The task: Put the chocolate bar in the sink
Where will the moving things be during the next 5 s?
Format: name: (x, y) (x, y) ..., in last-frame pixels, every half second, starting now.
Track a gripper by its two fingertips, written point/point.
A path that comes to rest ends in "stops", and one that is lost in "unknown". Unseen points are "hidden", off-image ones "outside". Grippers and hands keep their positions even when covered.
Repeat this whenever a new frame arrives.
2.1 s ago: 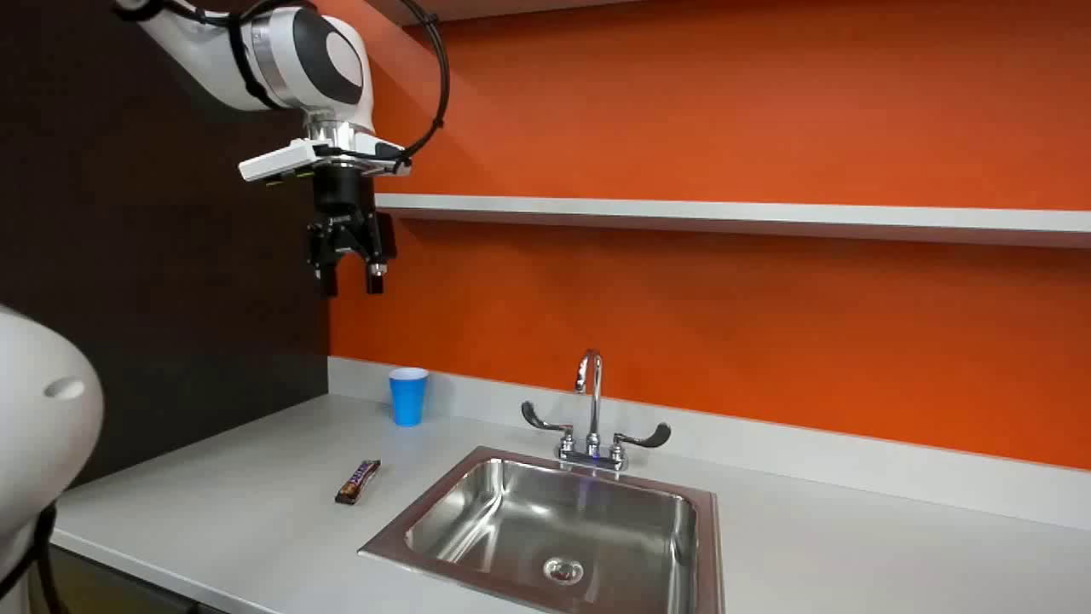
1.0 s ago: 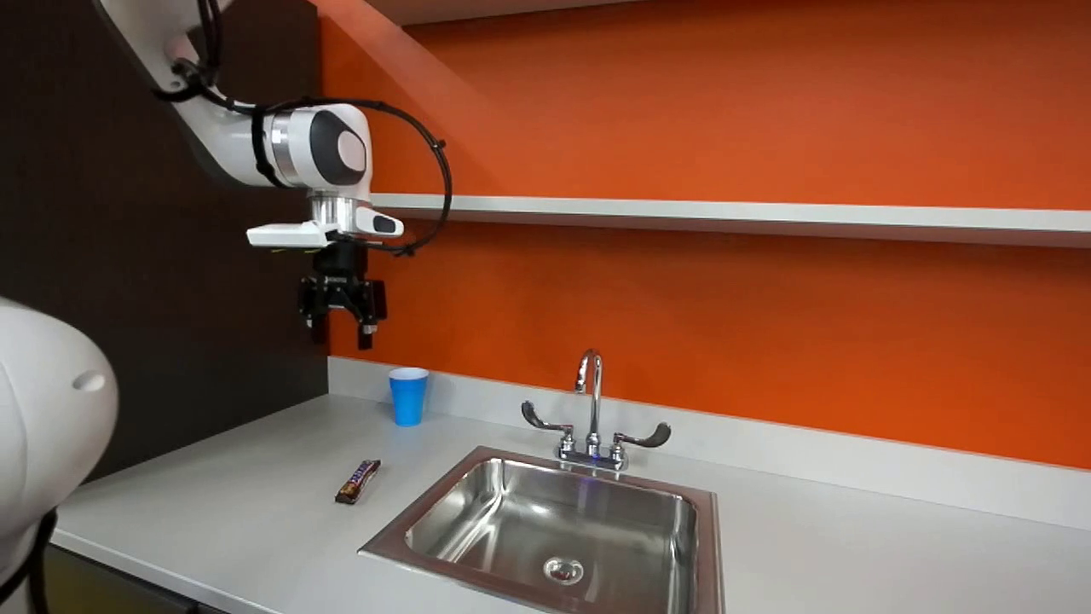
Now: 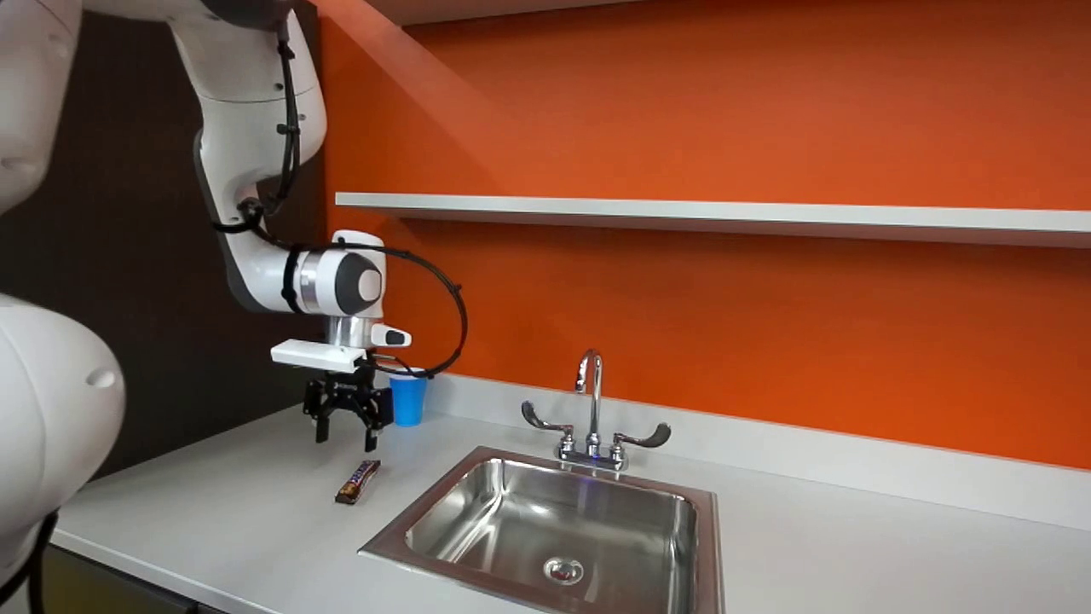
brown chocolate bar: (358, 481) (358, 481) (358, 481) (358, 481) (358, 481) (360, 477) (371, 459) (398, 433) (451, 435) (470, 471) (482, 512)
gripper: (371, 449)/(325, 441) (380, 466)/(334, 459) (380, 473)/(334, 466) (380, 479)/(334, 473) (379, 485)/(341, 480) (371, 483)/(361, 481) (379, 459)/(370, 458) (405, 431)/(396, 429) (461, 435)/(453, 433) (499, 469)/(491, 466) (499, 516)/(492, 512)

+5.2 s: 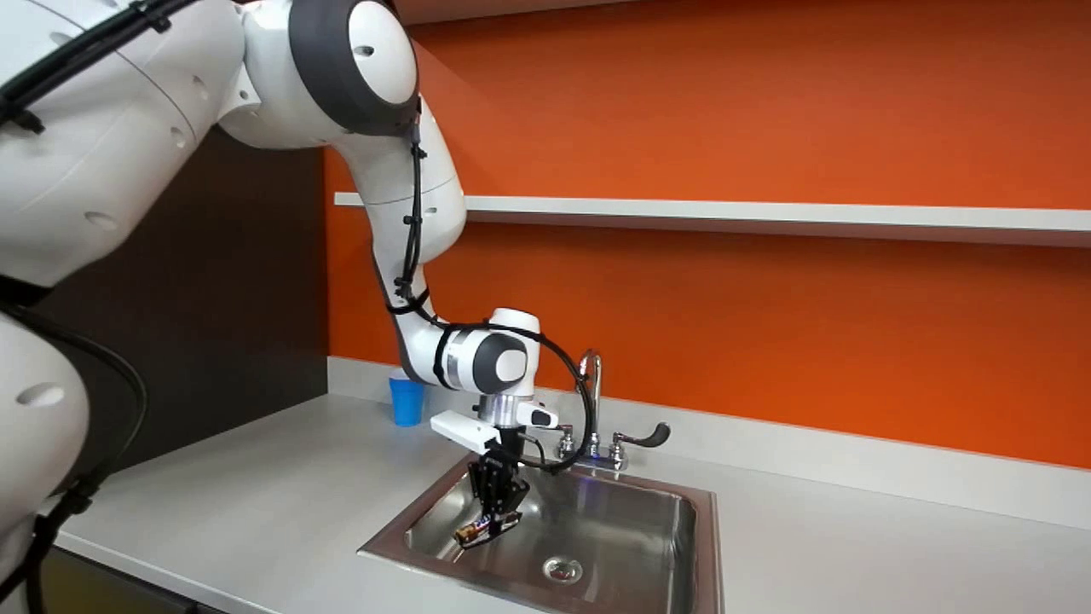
brown chocolate bar: (488, 529) (488, 551) (494, 558) stops
gripper: (496, 533)/(489, 529) (495, 559)/(488, 554) (499, 567)/(492, 562) (500, 569)/(493, 564) (502, 570)/(492, 562) (517, 562)/(489, 541) (528, 538)/(497, 517) (525, 515)/(494, 494) (493, 504)/(458, 486) (444, 478)/(405, 464) (404, 455)/(361, 444)

